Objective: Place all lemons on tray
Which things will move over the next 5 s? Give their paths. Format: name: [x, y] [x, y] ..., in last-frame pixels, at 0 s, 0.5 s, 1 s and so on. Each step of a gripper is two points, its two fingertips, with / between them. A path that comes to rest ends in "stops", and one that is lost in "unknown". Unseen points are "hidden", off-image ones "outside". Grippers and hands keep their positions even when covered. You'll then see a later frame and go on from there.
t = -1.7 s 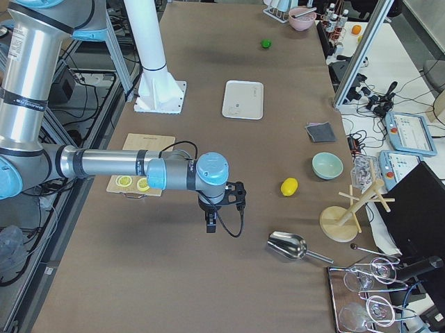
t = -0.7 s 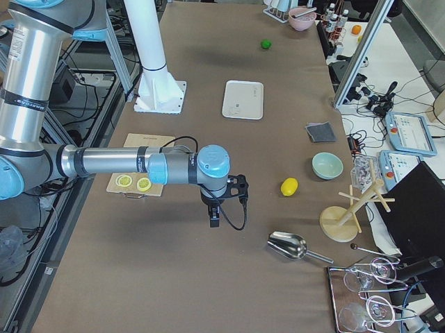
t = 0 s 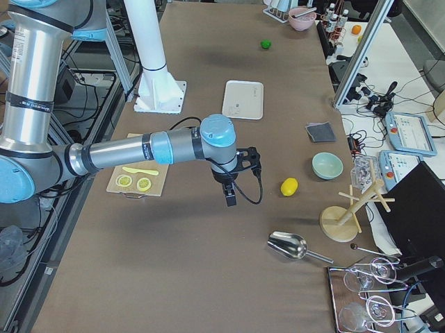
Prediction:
green lime: [266, 44] [266, 44] [266, 44] [266, 44] [266, 44] [266, 44] [266, 44] [266, 44] [267, 44] [263, 58] [260, 73]
robot's left gripper: outside outside outside/[262, 1] [273, 12]/[266, 17] [274, 35]/[267, 40] [273, 42]/[267, 47] [270, 41]/[264, 47] [269, 42]/[264, 48] [270, 44]/[267, 47] [272, 49]/[269, 51] [263, 73]/[260, 74]
robot's right gripper: [228, 180]/[232, 203] [231, 184]/[234, 208] [235, 179]/[241, 202] [242, 173]/[248, 194] stops

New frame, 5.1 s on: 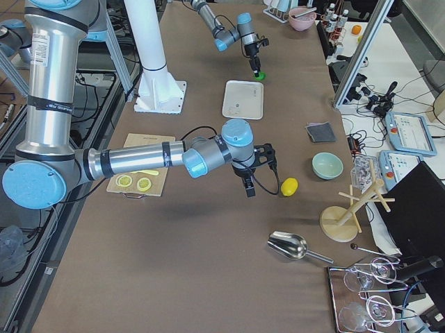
yellow lemon: [289, 187] [289, 187] [289, 187] [289, 187] [289, 187] [289, 187] [289, 187] [288, 182] [287, 170] [285, 157] [271, 136]
green lime: [259, 76] [255, 86] [254, 89] stops
robot's left gripper: [260, 78]/[258, 79] [255, 84]/[253, 86] [256, 78]/[252, 80] [263, 60]/[257, 62] [264, 54]/[257, 57] stops
robot's right gripper: [246, 173]/[251, 194] [246, 173]/[251, 194] [246, 174]/[251, 194] [255, 173]/[263, 191] [269, 157]/[282, 170] [279, 172]/[297, 180] [280, 182]/[297, 190] [279, 183]/[296, 191] [283, 184]/[294, 190] [283, 159]/[290, 168] [267, 126]/[270, 136]

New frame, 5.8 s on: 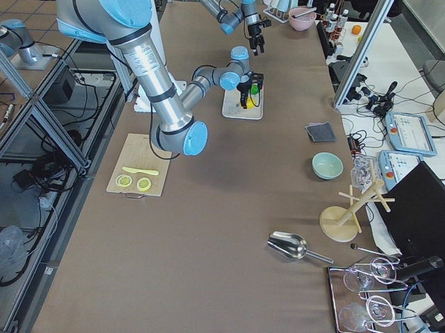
robot's left gripper: [264, 55]/[258, 58] [264, 55]/[258, 58] [266, 49]/[260, 51] [275, 25]/[268, 28] outside/[271, 3] outside/[256, 3] outside/[256, 2] outside outside stops
robot's right gripper: [247, 101]/[246, 109] [249, 95]/[248, 107] [262, 109]/[265, 123] [250, 158]/[259, 175] [219, 214]/[227, 237] [211, 223]/[217, 248] [220, 215]/[223, 241] [214, 223]/[212, 249] [213, 226]/[211, 252] stops

